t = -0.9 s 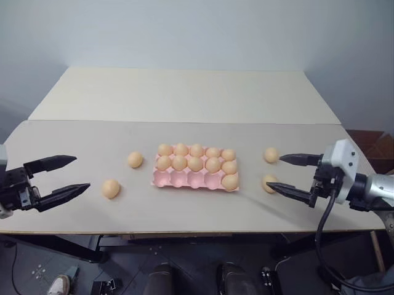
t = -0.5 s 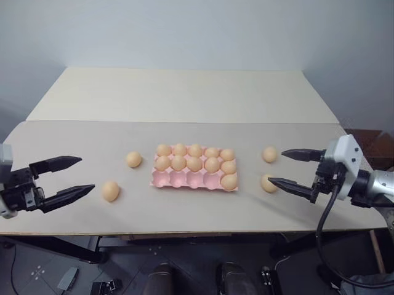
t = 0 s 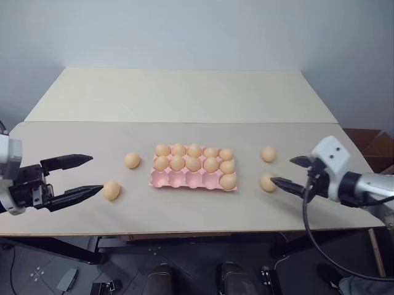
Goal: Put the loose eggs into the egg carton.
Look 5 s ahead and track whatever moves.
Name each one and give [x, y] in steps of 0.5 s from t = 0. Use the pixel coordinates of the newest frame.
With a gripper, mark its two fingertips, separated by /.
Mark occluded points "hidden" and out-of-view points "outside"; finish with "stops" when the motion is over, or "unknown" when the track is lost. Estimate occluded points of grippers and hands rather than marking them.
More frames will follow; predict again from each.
brown egg: [268, 183] [270, 177] [223, 173] [209, 178] stops
brown egg: [268, 154] [269, 154] [267, 154] hidden [263, 152] [265, 151] [260, 141] [231, 140] [200, 167] [187, 178] [189, 178]
brown egg: [111, 191] [111, 189] [109, 190] [109, 191] [106, 192] [106, 193] [104, 194] [103, 195] [105, 194] stops
brown egg: [132, 160] [132, 160] [129, 161] [130, 161] [128, 161] [127, 162] [125, 162] [124, 163] [125, 162] stops
left gripper: [93, 158]/[103, 186] [95, 156]/[105, 184] [94, 160]/[105, 187] [93, 160]/[104, 188] [84, 169]/[96, 193] [96, 158]/[107, 184] [103, 153]/[113, 179] [102, 155]/[112, 181] [101, 155]/[112, 181] [89, 165]/[101, 187] [88, 177]/[104, 193]
right gripper: [289, 160]/[270, 179] [274, 165]/[263, 179] [228, 165]/[216, 178] [229, 151]/[214, 170] [274, 168]/[258, 188] [269, 149]/[258, 166] [258, 132]/[248, 145] [234, 132]/[219, 144] [201, 152]/[186, 167] [235, 158]/[221, 179] [266, 153]/[253, 176]

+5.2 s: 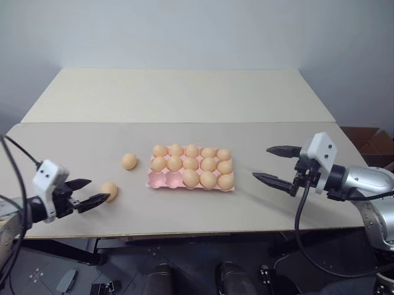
brown egg: [108, 191] [107, 184] [141, 170] [167, 170] [171, 179] stops
brown egg: [129, 161] [129, 161] hidden hidden [127, 162] [130, 161] [128, 161] [126, 160] [141, 164] [153, 174] [154, 178]
left gripper: [92, 181]/[111, 194] [105, 174]/[118, 183] [142, 162]/[151, 173] [161, 151]/[170, 167] [137, 148]/[149, 170] [72, 165]/[92, 183] [108, 146]/[127, 158] [123, 150]/[139, 157] [147, 156]/[156, 165] [157, 156]/[165, 172] [118, 159]/[129, 181]
right gripper: [266, 150]/[252, 173] [266, 146]/[250, 169] [264, 142]/[247, 165] [263, 141]/[245, 163] [263, 142]/[246, 165] [263, 145]/[248, 168] [263, 142]/[249, 166] [266, 140]/[250, 163] [268, 140]/[250, 163] [270, 139]/[251, 163] [274, 142]/[257, 165]

